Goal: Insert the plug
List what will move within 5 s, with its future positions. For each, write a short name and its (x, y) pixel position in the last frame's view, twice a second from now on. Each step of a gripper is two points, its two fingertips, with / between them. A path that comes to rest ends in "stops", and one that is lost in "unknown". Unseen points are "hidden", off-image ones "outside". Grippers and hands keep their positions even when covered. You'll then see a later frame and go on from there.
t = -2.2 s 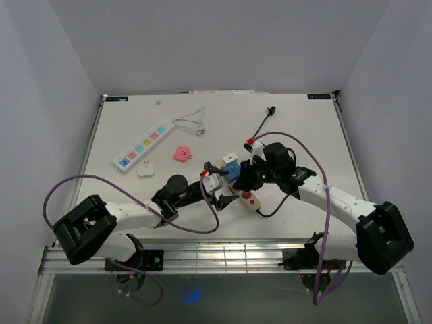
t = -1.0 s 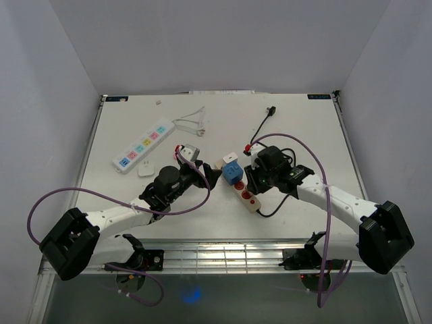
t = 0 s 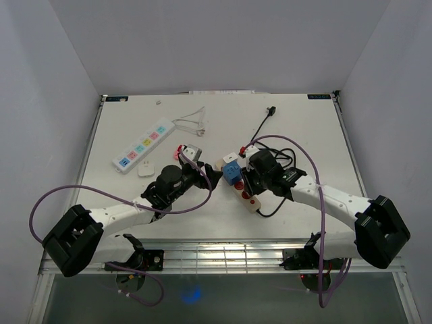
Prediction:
robot's left gripper: (204, 162)/(222, 171) (205, 163)/(223, 172) (208, 164)/(225, 173) (214, 169)/(229, 177) (222, 170)/(235, 179) stops
robot's right gripper: (246, 189)/(251, 186) (245, 189)/(251, 186) (245, 190)/(250, 188) (245, 192)/(251, 189) (244, 191)/(251, 190) (242, 192)/(249, 189) (241, 205)/(257, 197) (237, 192)/(252, 185) (246, 189)/(246, 189) (249, 186)/(249, 186) (243, 173)/(243, 173)

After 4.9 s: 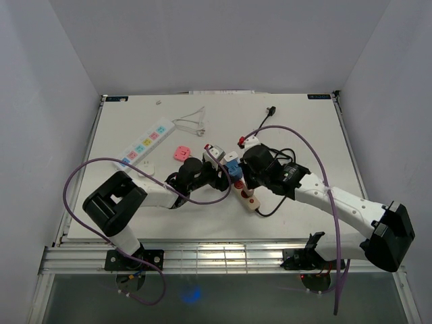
beige power strip with red sockets: (238, 184) (239, 184) (240, 184) (240, 184) (240, 184) (240, 184) (239, 184) (241, 181) (254, 170) (283, 158) (283, 158)
blue cube adapter: (234, 171) (234, 170) (234, 170) (234, 170) (234, 170) (234, 170) (233, 170) (234, 167) (250, 156) (284, 143) (284, 143)
white USB charger: (231, 157) (231, 157) (232, 157) (232, 157) (232, 157) (231, 157) (231, 157) (234, 153) (253, 143) (289, 132) (289, 132)
small pale pink charger plug: (248, 188) (248, 192) (249, 190) (250, 188) (249, 189) (249, 189) (249, 189) (250, 186) (261, 175) (287, 163) (287, 163)
robot's left gripper: (224, 168)/(236, 177) (224, 167)/(236, 177) (224, 167)/(236, 177) (225, 168)/(236, 177) (224, 168)/(236, 177) (222, 170)/(237, 181) (210, 159)/(228, 167) (189, 159)/(208, 161) (182, 159)/(201, 159) (179, 160)/(199, 158) (172, 163)/(190, 155)
robot's right gripper: (245, 179)/(245, 179) (247, 190)/(247, 190) (245, 179)/(245, 179) (248, 183)/(248, 183) (248, 182)/(252, 180) (243, 192)/(261, 182) (239, 198)/(256, 187) (240, 200)/(253, 192) (256, 176)/(267, 175) (272, 166)/(291, 169) (267, 159)/(287, 161)

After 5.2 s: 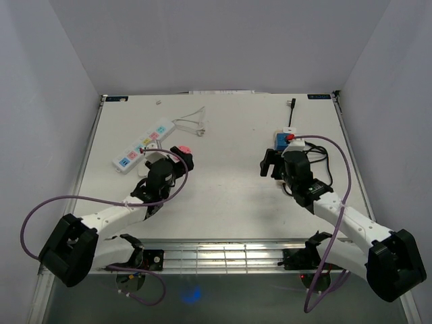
white power strip with coloured sockets: (144, 145) (144, 145) (144, 145) (144, 145) (145, 146) (150, 149) (157, 155) (158, 155) (160, 161) (164, 170) (172, 180)
bright pink square plug: (182, 154) (182, 154) (182, 154) (182, 154) (182, 154) (182, 154) (182, 154) (182, 154) (187, 157) (195, 162) (209, 178)
white square plug: (146, 170) (146, 170) (146, 170) (146, 170) (146, 170) (153, 174) (165, 181) (167, 182) (168, 183) (171, 186) (178, 196)
robot's left gripper: (172, 162)/(189, 154) (153, 120)/(171, 107) (146, 119)/(163, 109) (123, 124)/(137, 112) (138, 129)/(149, 116) (149, 144)/(158, 133) (151, 136)/(161, 125) (158, 121)/(167, 113) (172, 123)/(182, 118) (186, 141)/(194, 137) (196, 149)/(205, 143)
robot's right gripper: (261, 163)/(281, 164) (254, 166)/(273, 165) (246, 170)/(263, 166) (241, 172)/(258, 168) (239, 173)/(255, 168) (237, 174)/(253, 169) (236, 174)/(251, 169) (233, 177)/(248, 172) stops

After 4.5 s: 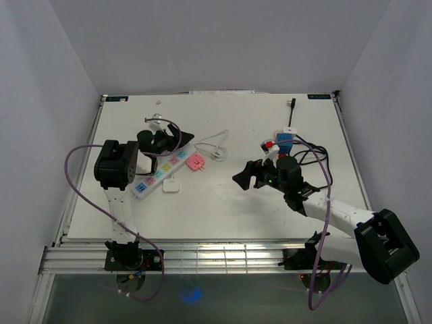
white power strip with coloured sockets: (164, 170) (172, 180) (173, 180) (173, 180) (173, 180) (173, 180) (173, 180) (173, 180) (173, 180) (178, 178) (196, 175)
bright pink square plug: (195, 162) (209, 178) (210, 179) (210, 179) (210, 179) (210, 179) (210, 179) (210, 179) (210, 179) (210, 179) (213, 182)
white square plug: (171, 186) (178, 196) (179, 197) (179, 197) (179, 197) (179, 197) (179, 197) (179, 197) (179, 197) (179, 198) (186, 205)
robot's left gripper: (185, 140)/(194, 136) (196, 149)/(205, 143) (168, 144)/(179, 133) (141, 165)/(149, 150) (137, 177)/(143, 161) (130, 185)/(136, 168) (137, 175)/(145, 163) (141, 175)/(149, 163) (128, 177)/(134, 162) (137, 183)/(143, 167) (159, 182)/(168, 169)

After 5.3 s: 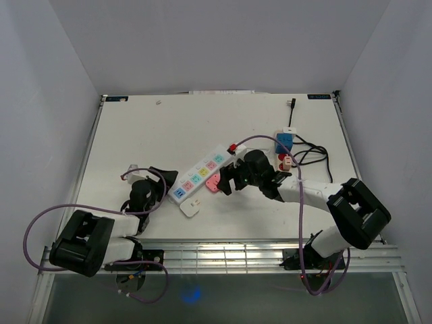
robot's left gripper: (168, 184)/(177, 172) (165, 184)/(176, 171) (163, 182)/(175, 169) (165, 179)/(177, 168) (178, 172)/(192, 166) (181, 172)/(195, 167) (180, 171)/(194, 166) (185, 175)/(199, 171) (201, 178)/(212, 175) (207, 181)/(215, 177) (212, 183)/(217, 180)
robot's right gripper: (217, 185)/(232, 176) (211, 185)/(225, 172) (207, 186)/(220, 172) (210, 192)/(221, 180) (209, 192)/(223, 177) (209, 194)/(223, 179) (210, 192)/(220, 182) stops

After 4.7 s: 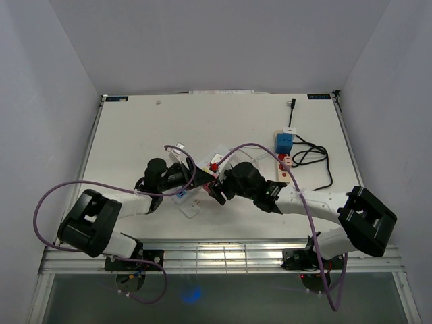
bright pink square plug: (212, 185) (212, 184) (212, 184) (214, 179) (216, 160) (215, 142) (216, 148) stops
robot's left gripper: (209, 180)/(215, 178) (213, 183)/(216, 181) (213, 182)/(214, 181) (212, 179)/(214, 179) (216, 154)/(219, 154) (214, 138)/(217, 139) (214, 147)/(217, 147) stops
robot's right gripper: (209, 193)/(218, 179) (209, 192)/(219, 179) (209, 191)/(219, 177) (212, 189)/(226, 173) (227, 178)/(245, 165) (232, 174)/(251, 163) (236, 172)/(257, 163) stops

